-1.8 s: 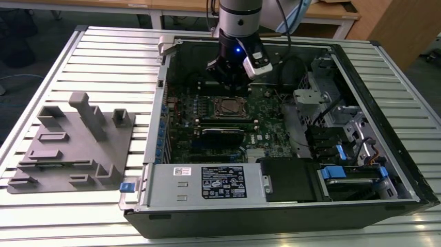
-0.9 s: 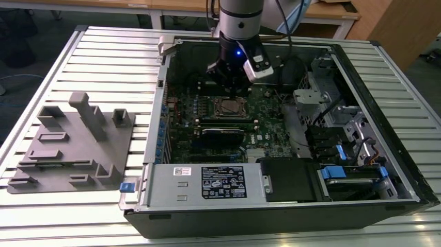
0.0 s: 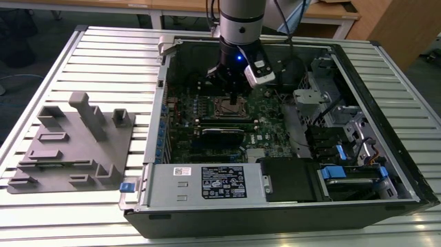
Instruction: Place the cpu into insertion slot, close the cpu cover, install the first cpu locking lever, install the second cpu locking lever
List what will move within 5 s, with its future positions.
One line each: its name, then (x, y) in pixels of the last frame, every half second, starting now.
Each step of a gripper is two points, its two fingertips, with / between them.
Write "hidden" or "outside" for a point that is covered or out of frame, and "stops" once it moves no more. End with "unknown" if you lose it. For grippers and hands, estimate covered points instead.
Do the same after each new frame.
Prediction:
gripper: (234, 107)/(234, 107) (235, 110)/(235, 110) (235, 113)/(235, 113) (234, 115)/(234, 115) (234, 115)/(234, 115) (234, 116)/(234, 116) (234, 116)/(234, 116) (234, 117)/(233, 117) stops

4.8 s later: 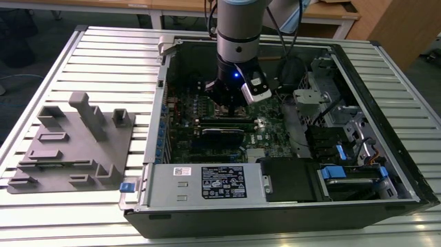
gripper: (233, 119)/(232, 119) (233, 120)/(232, 120) (232, 120)/(232, 120) (231, 120)/(231, 120) (231, 120)/(231, 120) (231, 120)/(231, 120) (230, 120)/(230, 120) (229, 121)/(229, 121) (227, 121)/(226, 121) (223, 122)/(223, 122) (222, 121)/(222, 121)

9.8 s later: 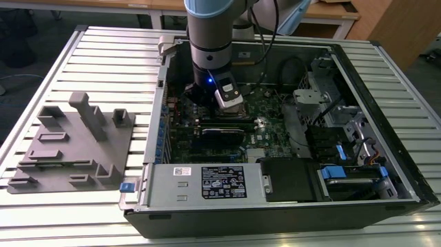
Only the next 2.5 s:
gripper: (215, 119)/(214, 119) (215, 116)/(215, 116) (218, 116)/(218, 116) (226, 115)/(226, 115) (228, 110)/(227, 110) (231, 109)/(230, 109)

